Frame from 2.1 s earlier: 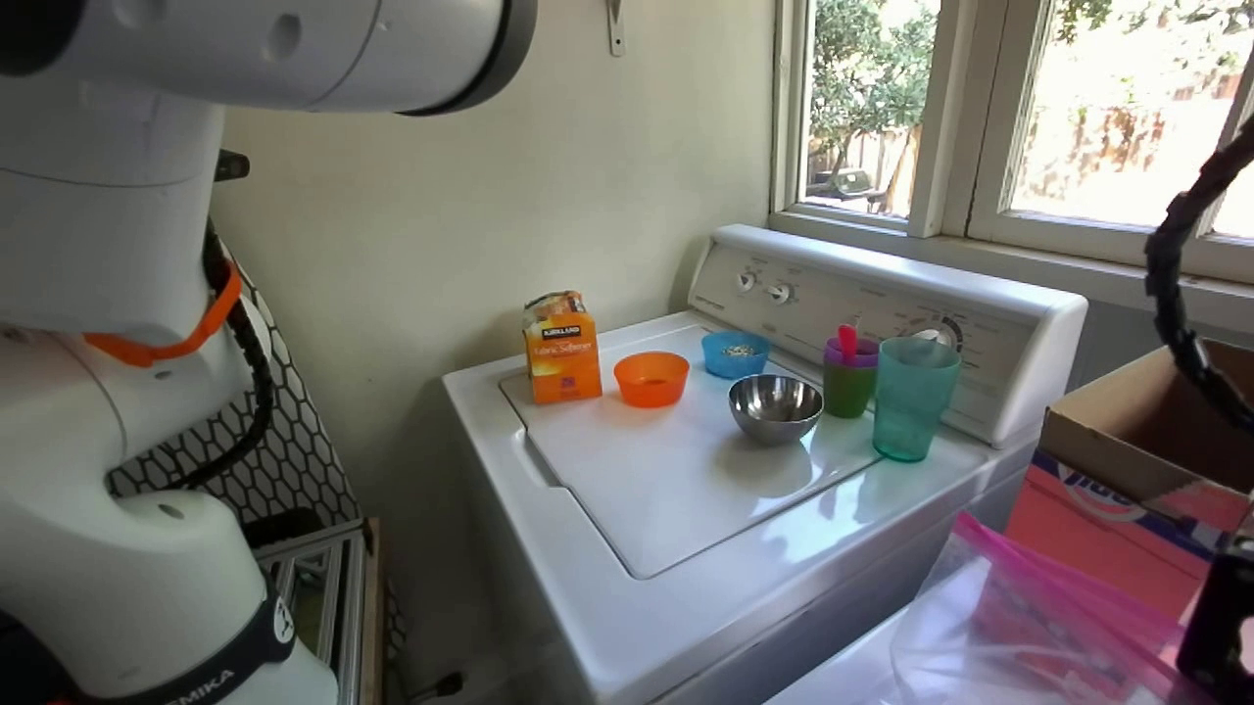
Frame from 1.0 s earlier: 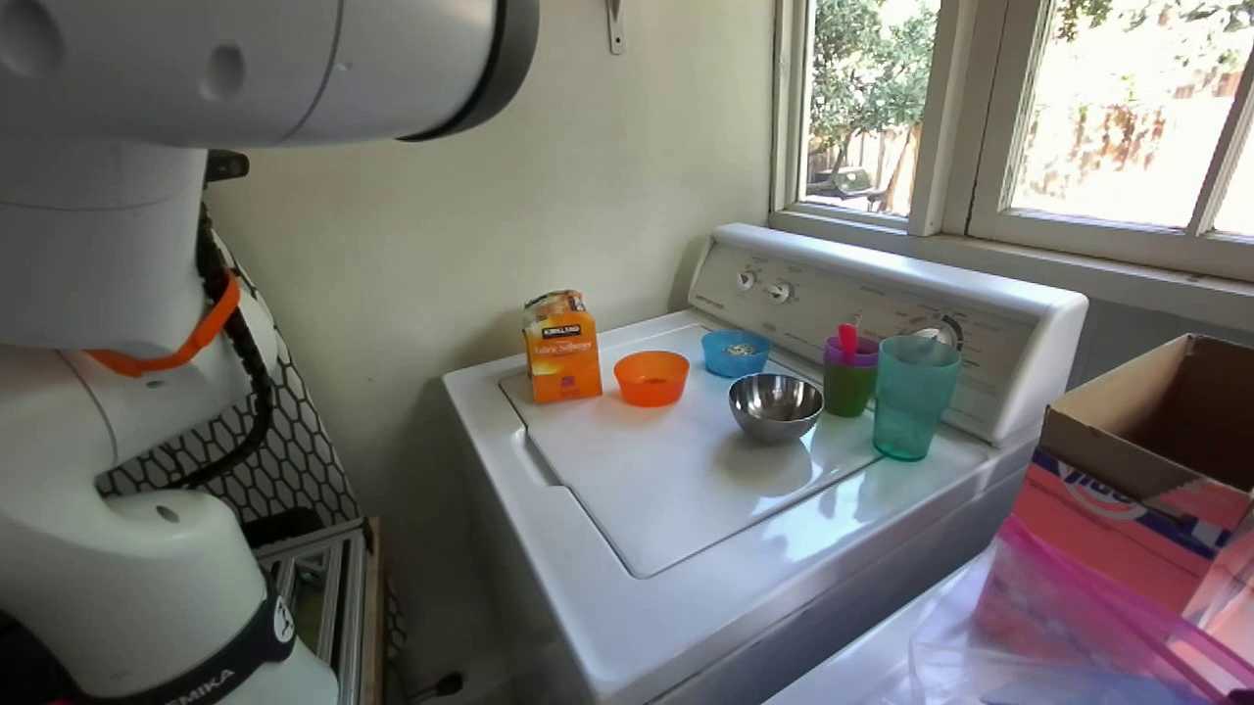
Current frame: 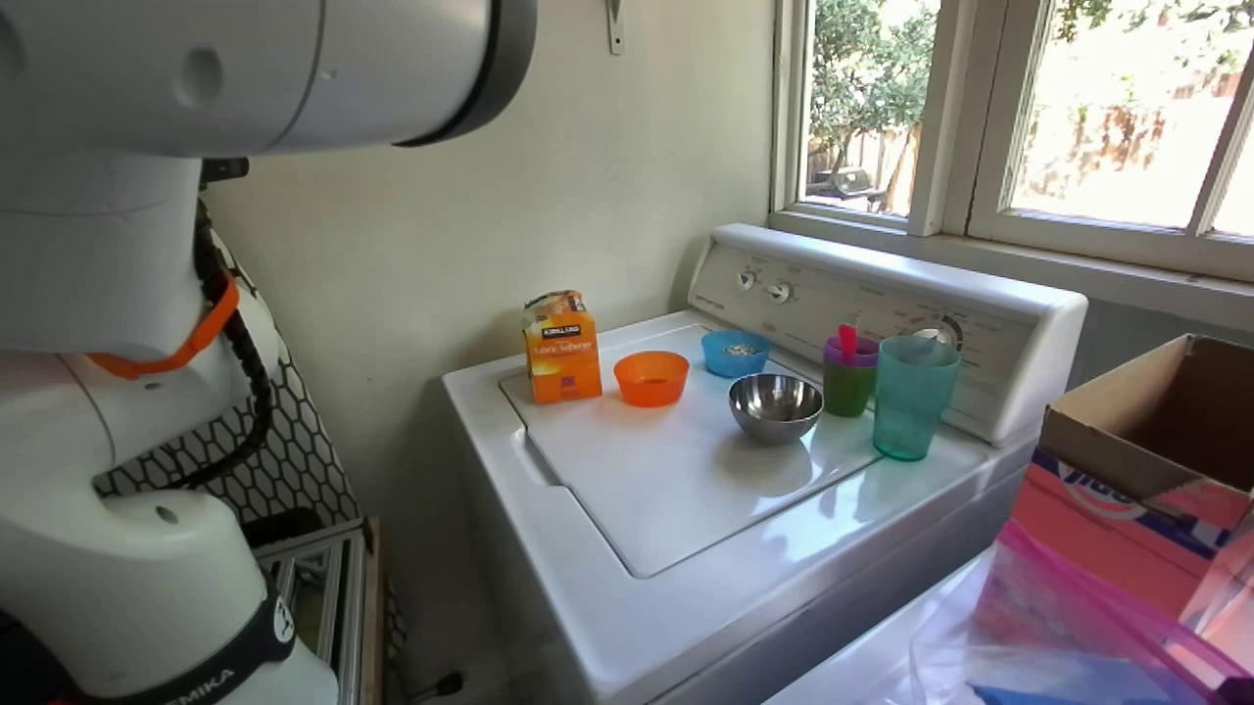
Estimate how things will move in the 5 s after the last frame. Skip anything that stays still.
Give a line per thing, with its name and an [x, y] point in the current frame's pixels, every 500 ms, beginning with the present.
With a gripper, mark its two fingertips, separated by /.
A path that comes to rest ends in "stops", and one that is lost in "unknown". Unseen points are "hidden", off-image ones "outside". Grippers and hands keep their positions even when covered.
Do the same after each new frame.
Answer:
clear zip bag with pink seal: [1074, 646] [1056, 658] [1038, 670] [1042, 673] [1044, 676] [1044, 676] [1043, 676] [1039, 678] [1034, 682] [1029, 685] [1004, 686]

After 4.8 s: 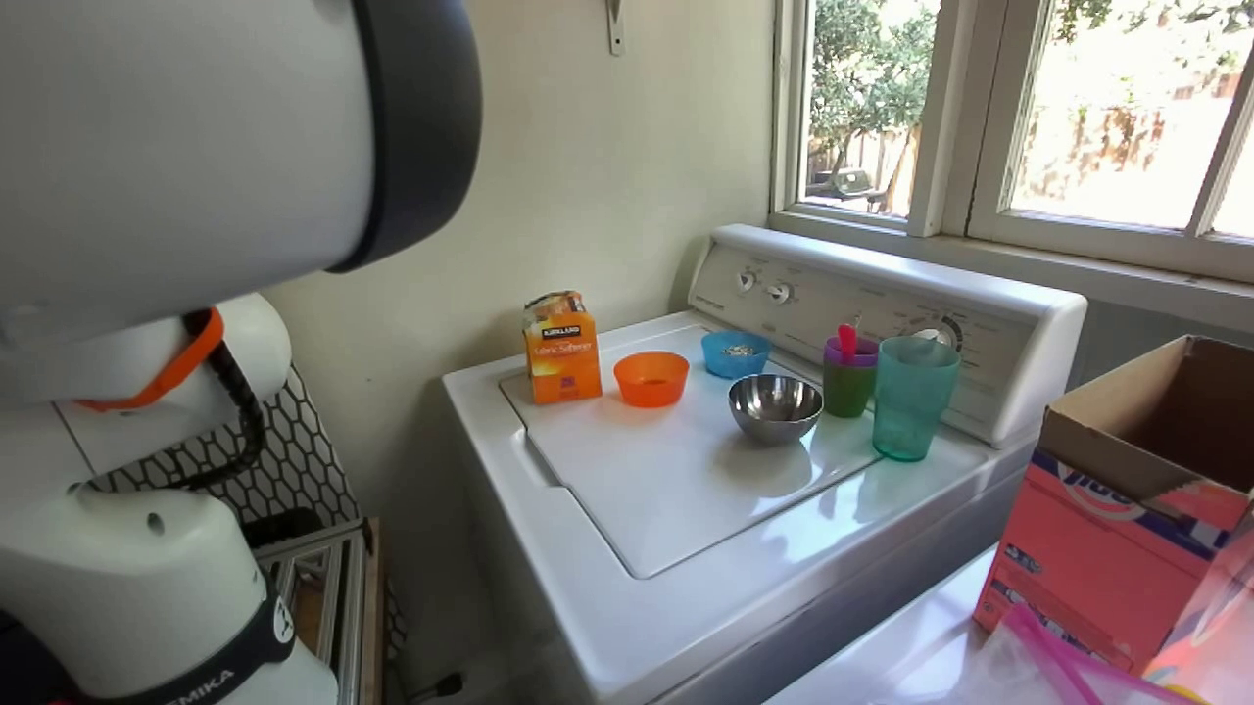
blue plastic scoop: hidden hidden [1180, 699] [1181, 691] [1190, 659] [1167, 612] [1082, 557] [1002, 501] [953, 441] [858, 428] [747, 441]
clear zip bag with pink seal: [1013, 685] [991, 686] [970, 687] [967, 690] [965, 692] [944, 691] [895, 690] [862, 689] stops
open Tide detergent box: [1148, 513] [1151, 509] [1154, 505] [1154, 504] [1143, 500] [1111, 499] [1048, 503] [1005, 505] stops
black robot gripper: outside outside outside outside outside outside outside [1134, 475]/[1147, 507] [1056, 401]/[1066, 426] [934, 385]/[943, 404] [811, 398]/[819, 414]

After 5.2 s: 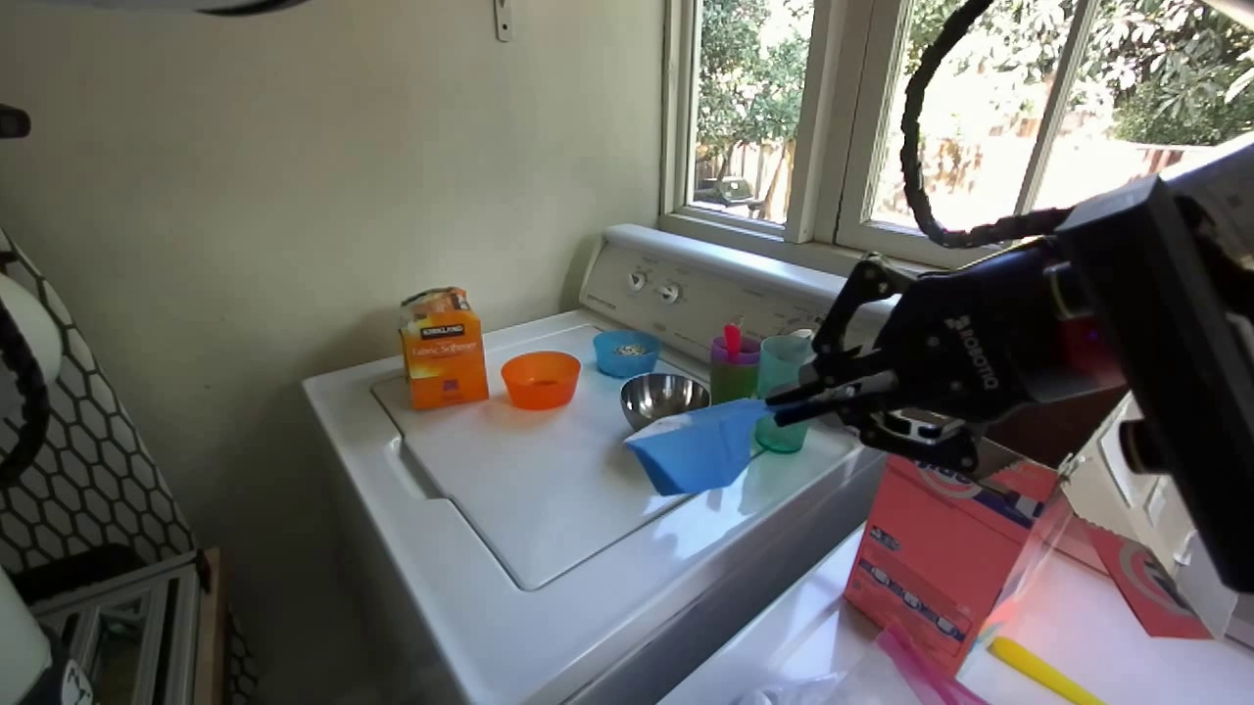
blue plastic scoop: [705, 445] [689, 448] [691, 442] [678, 439] [655, 438] [643, 435] [631, 433] [619, 426] [605, 410] [588, 398] [566, 395]
open Tide detergent box: [1005, 505] [1005, 505] [1005, 505] [1005, 505] [1010, 508] [1029, 520] [1048, 533] [1060, 541] stops
black robot gripper: [768, 401]/[776, 417] [752, 406]/[760, 422] [751, 407]/[758, 423] [734, 412]/[740, 427] [708, 416]/[714, 430] [695, 414]/[700, 427] [682, 411]/[687, 423] [670, 402]/[674, 414] [658, 382]/[662, 394] [644, 367]/[648, 379] [624, 363]/[628, 375]

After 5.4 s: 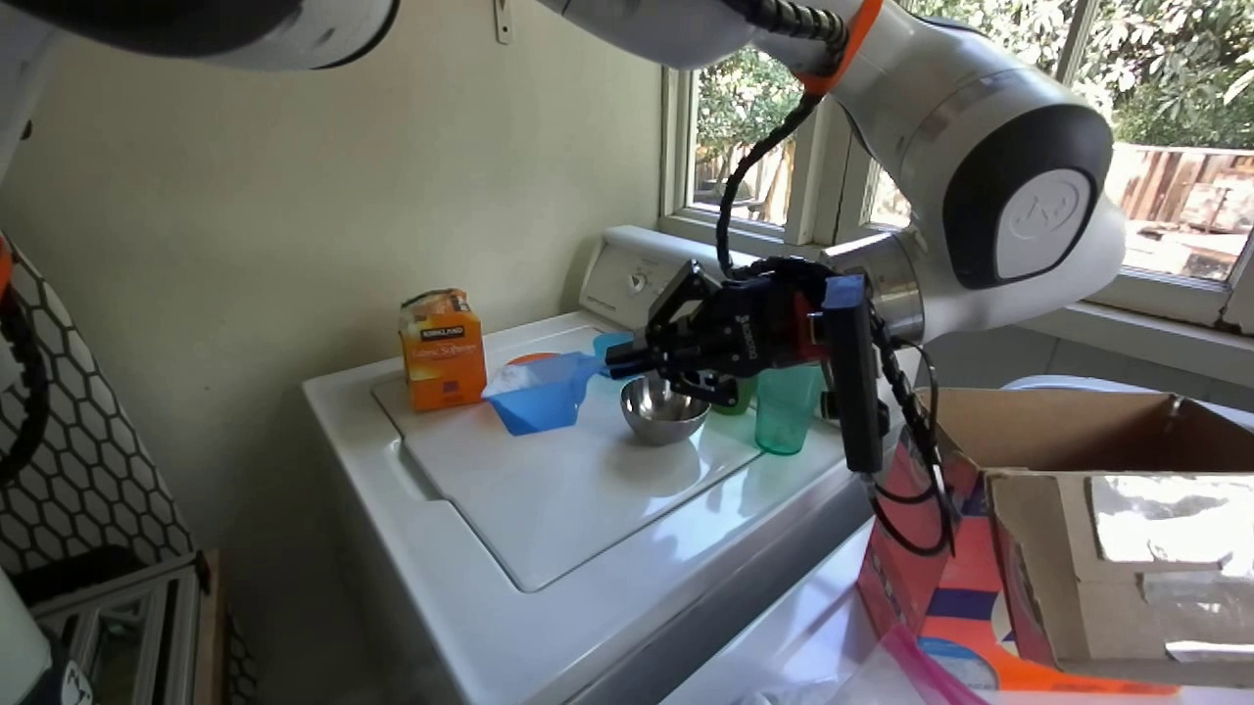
blue plastic scoop: [549, 392] [548, 395] [544, 395] [534, 401] [524, 410] [516, 428] [519, 444] [532, 454] [539, 458] [540, 445] [541, 432]
black robot gripper: [607, 360]/[611, 372] [607, 368]/[611, 380] [602, 368]/[606, 380] [591, 375]/[595, 387] [581, 385]/[585, 397] [574, 403]/[578, 415] [578, 418]/[582, 432] [591, 426]/[595, 440] [597, 431]/[601, 445] [595, 421]/[599, 434] [592, 410]/[596, 422]

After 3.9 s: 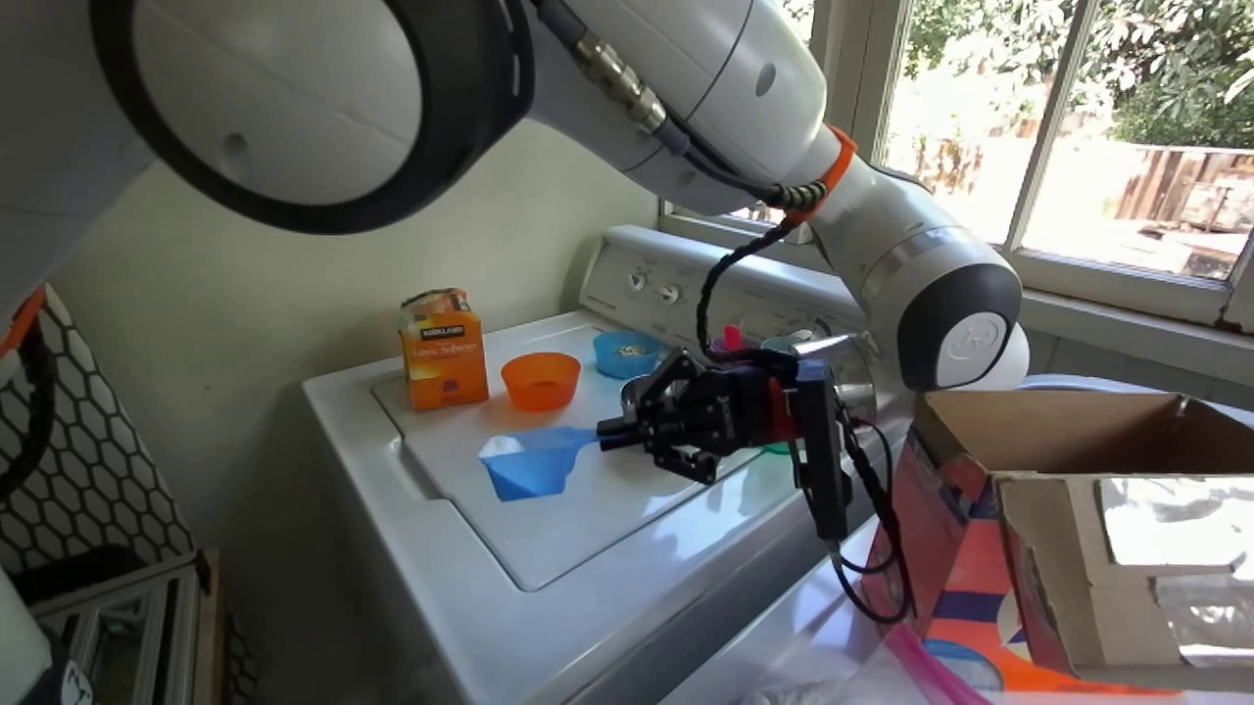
blue plastic scoop: [539, 460] [540, 447] [541, 434] [544, 435] [549, 446] [554, 456] [562, 457] [572, 457] [578, 458] [585, 460] [589, 462]
black robot gripper: [598, 433]/[602, 446] [595, 422]/[599, 435] [593, 412]/[597, 424] [593, 413]/[597, 425] [595, 423]/[599, 435] [597, 433]/[601, 445] [605, 436]/[609, 447] [614, 437]/[618, 449] [619, 438]/[623, 449] [625, 438]/[628, 450] [627, 435]/[634, 454]

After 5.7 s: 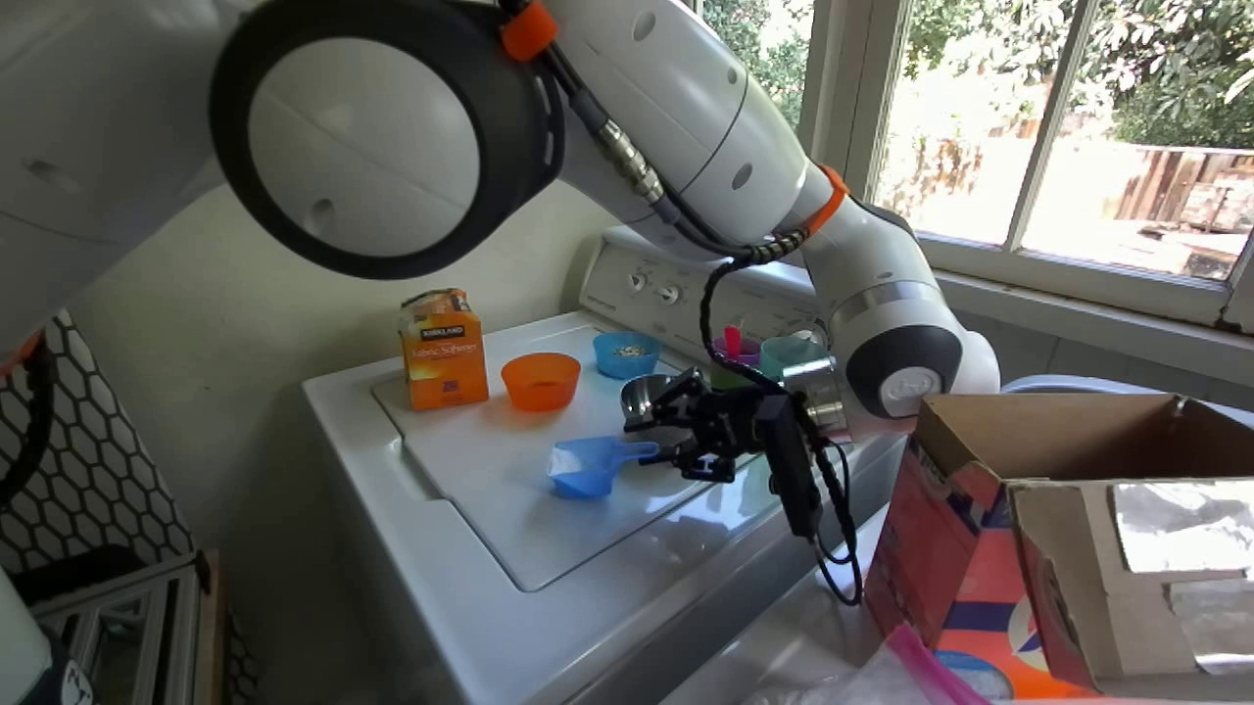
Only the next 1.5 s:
black robot gripper: [627, 427]/[641, 462] [630, 427]/[647, 466] [649, 431]/[676, 472] [645, 411]/[680, 461]

